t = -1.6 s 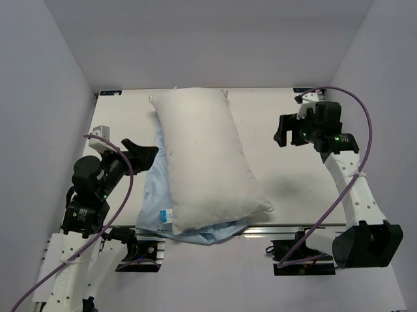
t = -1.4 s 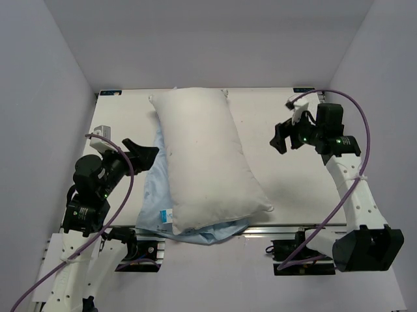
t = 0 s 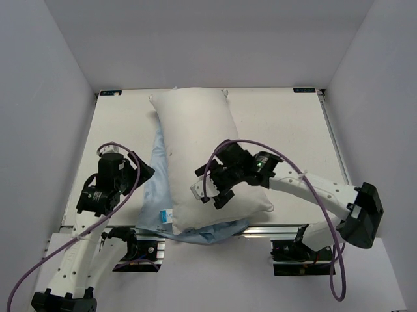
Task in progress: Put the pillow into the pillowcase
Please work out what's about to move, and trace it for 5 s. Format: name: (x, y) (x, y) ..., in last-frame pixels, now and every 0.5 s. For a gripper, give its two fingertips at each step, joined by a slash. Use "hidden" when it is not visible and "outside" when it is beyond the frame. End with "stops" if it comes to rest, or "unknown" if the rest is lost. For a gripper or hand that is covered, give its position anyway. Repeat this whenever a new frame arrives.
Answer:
white pillow: (203, 161) (225, 141) (247, 122) (269, 103) (286, 124) (289, 149) (287, 155) stops
light blue pillowcase: (182, 178) (182, 178) (182, 178) (182, 178) (182, 178) (182, 178) (171, 177) (151, 176) (132, 174) (133, 169) (134, 163)
robot's left gripper: (137, 181)/(152, 170) (135, 183)/(149, 172) (137, 188)/(150, 176) (140, 182)/(155, 171) (137, 165)/(154, 157) (135, 168)/(152, 160) (137, 177)/(152, 172) (134, 173)/(134, 173) (96, 153)/(96, 153) (115, 135)/(115, 135) (111, 111)/(111, 111)
robot's right gripper: (212, 196)/(200, 176) (198, 179)/(198, 179) (210, 127)/(210, 127) (278, 71)/(278, 71) (284, 89)/(284, 89) (252, 131)/(257, 127) (246, 126)/(259, 113) (245, 129)/(256, 116) (242, 136)/(252, 122) (210, 203)/(205, 181) (186, 216)/(183, 195)

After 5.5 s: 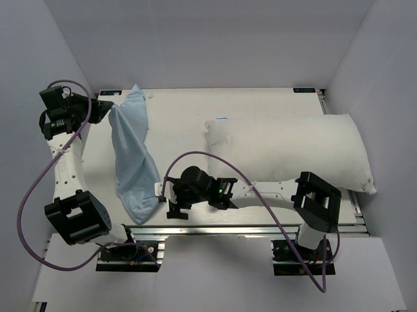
light blue pillowcase: (135, 158) (138, 160) (139, 159) (140, 158) (142, 156) (159, 144) (171, 145) stops
robot's left gripper: (111, 103)/(111, 103) (111, 113)/(117, 102) (88, 141)/(98, 127) (85, 161)/(96, 144) (91, 170)/(101, 154) (111, 176)/(119, 162) (120, 181)/(127, 168) (120, 182)/(127, 169) (112, 185)/(120, 172) (112, 186)/(120, 172) (115, 188)/(123, 175)
robot's right gripper: (168, 214)/(166, 191) (180, 195)/(176, 173) (164, 209)/(153, 190) (158, 211)/(149, 198) (155, 198)/(155, 198) (193, 144)/(193, 144) (218, 138)/(222, 135) (189, 128)/(195, 116) (179, 177)/(182, 164) (177, 165)/(177, 165) (169, 147)/(169, 147)

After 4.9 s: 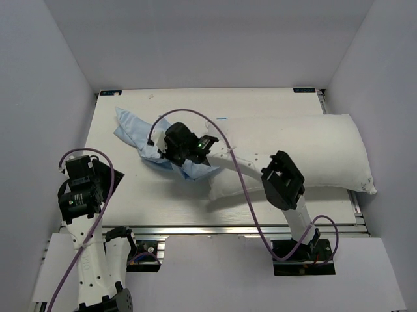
light blue pillowcase: (171, 145) (175, 139) (182, 136) (187, 136) (188, 136) (188, 136) (188, 136) (188, 136) (188, 136) (185, 134) (173, 139)
robot's left gripper: (114, 188)/(122, 174) (119, 186)/(126, 174) (125, 186)/(132, 174) (133, 182)/(140, 172) (138, 186)/(144, 176) (150, 185)/(156, 176) (163, 181)/(169, 172) (171, 176)/(177, 167) (174, 167)/(178, 162) (163, 158)/(163, 158) (120, 151)/(120, 151)
robot's right gripper: (170, 158)/(170, 158) (195, 103)/(195, 103) (250, 101)/(250, 101) (258, 100)/(267, 100) (242, 99)/(250, 82) (246, 141)/(247, 120) (244, 142)/(242, 121) (244, 147)/(240, 134) (242, 141)/(240, 135) (237, 134)/(237, 134) (213, 150)/(213, 150)

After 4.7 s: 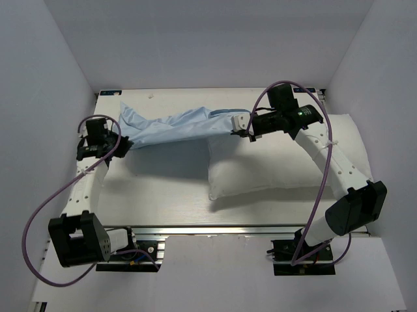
light blue pillowcase: (177, 127) (168, 151) (160, 176) (162, 184) (162, 184) (162, 184) (164, 178) (165, 170) stops
robot's left gripper: (132, 144)/(132, 144) (116, 164)/(116, 164) (104, 189)/(111, 177) (107, 181)/(113, 170) (113, 179)/(119, 170) (114, 182)/(120, 172) (116, 182)/(122, 172) (119, 181)/(125, 171) (135, 172)/(140, 163) (179, 159)/(188, 154) (196, 147)/(206, 144)
robot's right gripper: (231, 133)/(231, 133) (200, 178)/(200, 178) (200, 203)/(194, 194) (192, 170)/(189, 153) (188, 180)/(185, 166) (189, 167)/(187, 159) (176, 128)/(176, 128) (206, 107)/(210, 101) (228, 110)/(238, 99) (227, 121)/(235, 105) (233, 137)/(239, 121)

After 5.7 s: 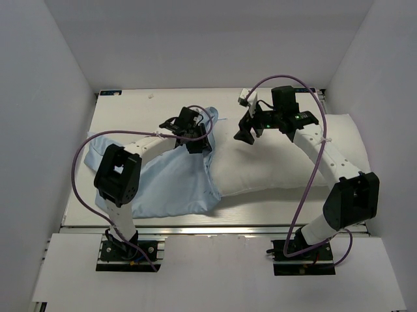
white pillow: (287, 155) (287, 155) (287, 155) (287, 155) (287, 155) (287, 155) (289, 154) (293, 150) (290, 168) (288, 173) (284, 164)
robot's left gripper: (204, 151)/(211, 149) (199, 145)/(201, 145) (189, 145)/(199, 142) (199, 148)/(206, 147) (198, 144)/(198, 144) (194, 139)/(194, 139) (192, 142)/(192, 142) (191, 134)/(191, 134) (197, 138)/(197, 138) (200, 142)/(200, 142) (201, 154)/(201, 154)
robot's right gripper: (234, 137)/(241, 121) (234, 132)/(244, 116) (223, 124)/(233, 108) (224, 125)/(234, 109) (222, 119)/(231, 103) (225, 131)/(230, 117) (234, 127)/(234, 127) (255, 114)/(255, 114) (240, 151)/(240, 151) (231, 168)/(231, 168) (216, 142)/(216, 142)

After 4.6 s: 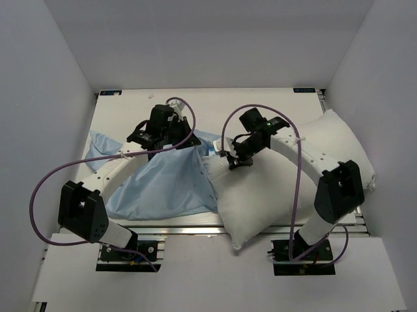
white pillow: (288, 174) (284, 163) (282, 157) (281, 156) (280, 156) (280, 156) (280, 156) (280, 156) (278, 156) (277, 153) (274, 154)
light blue pillowcase: (161, 175) (160, 174) (159, 172) (159, 171) (158, 171) (158, 171) (158, 171) (158, 171) (156, 168) (155, 163) (155, 167)
robot's left gripper: (200, 142)/(200, 142) (201, 158)/(201, 158) (204, 156)/(204, 156) (197, 146)/(205, 144) (180, 165)/(191, 161) (191, 180)/(202, 177) (190, 171)/(201, 167) (194, 170)/(195, 170) (190, 158)/(190, 158) (194, 160)/(194, 160) (209, 140)/(209, 140)
robot's right gripper: (229, 168)/(229, 168) (215, 136)/(215, 136) (221, 125)/(221, 125) (228, 128)/(233, 114) (232, 185)/(226, 163) (223, 182)/(219, 160) (224, 180)/(220, 160) (223, 180)/(220, 163) (216, 163)/(216, 163) (211, 146)/(211, 146) (209, 166)/(209, 166)

